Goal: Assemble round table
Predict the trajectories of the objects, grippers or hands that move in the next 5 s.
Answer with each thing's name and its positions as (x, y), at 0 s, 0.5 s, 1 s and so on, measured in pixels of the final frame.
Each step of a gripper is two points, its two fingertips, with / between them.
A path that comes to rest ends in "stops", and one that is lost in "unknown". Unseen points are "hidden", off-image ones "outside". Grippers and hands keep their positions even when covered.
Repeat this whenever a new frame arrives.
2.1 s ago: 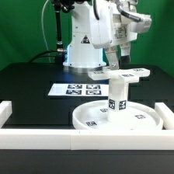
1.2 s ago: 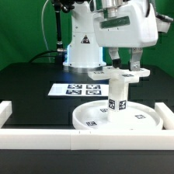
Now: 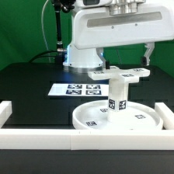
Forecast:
gripper: (110, 68)/(141, 66) (110, 69)/(138, 65) (112, 70)/(131, 66) (114, 72)/(124, 67) (113, 76)/(124, 71) (114, 77)/(122, 73) (112, 77)/(121, 73) (108, 76)/(127, 75) (108, 76)/(128, 76) (109, 75)/(128, 76) (113, 75)/(126, 77)

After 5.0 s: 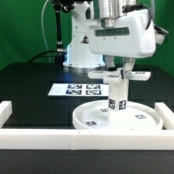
gripper: (113, 75)/(126, 77) (118, 75)/(121, 79) (121, 75)/(118, 79) (123, 67)/(122, 72) (116, 69)/(133, 73) (113, 69)/(139, 71) (109, 69)/(140, 68) (110, 70)/(139, 68) (114, 71)/(137, 67) (117, 72)/(129, 67) (116, 74)/(123, 69)

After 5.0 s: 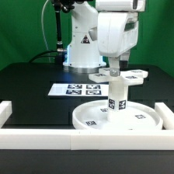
gripper: (116, 74)/(123, 69) (117, 80)/(123, 73) (115, 79)/(122, 75) (111, 78)/(127, 76) (109, 77)/(129, 77) (109, 77)/(129, 78) (111, 76)/(128, 78) (114, 76)/(125, 79) (119, 76)/(119, 80) (119, 71)/(121, 76) (116, 70)/(126, 74)

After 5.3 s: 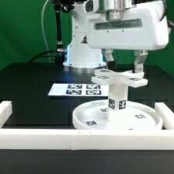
gripper: (113, 69)/(135, 72) (111, 70)/(140, 70) (111, 71)/(142, 70) (117, 72)/(141, 69) (121, 73)/(138, 69) (120, 74)/(124, 69) (120, 77)/(119, 71) (119, 81)/(118, 75) (118, 81)/(119, 76) (114, 80)/(124, 77) (111, 78)/(128, 77)

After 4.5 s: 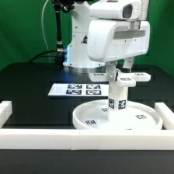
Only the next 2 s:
gripper: (114, 80)/(124, 77) (111, 78)/(128, 77) (109, 78)/(130, 78) (109, 77)/(129, 79) (111, 77)/(127, 80)

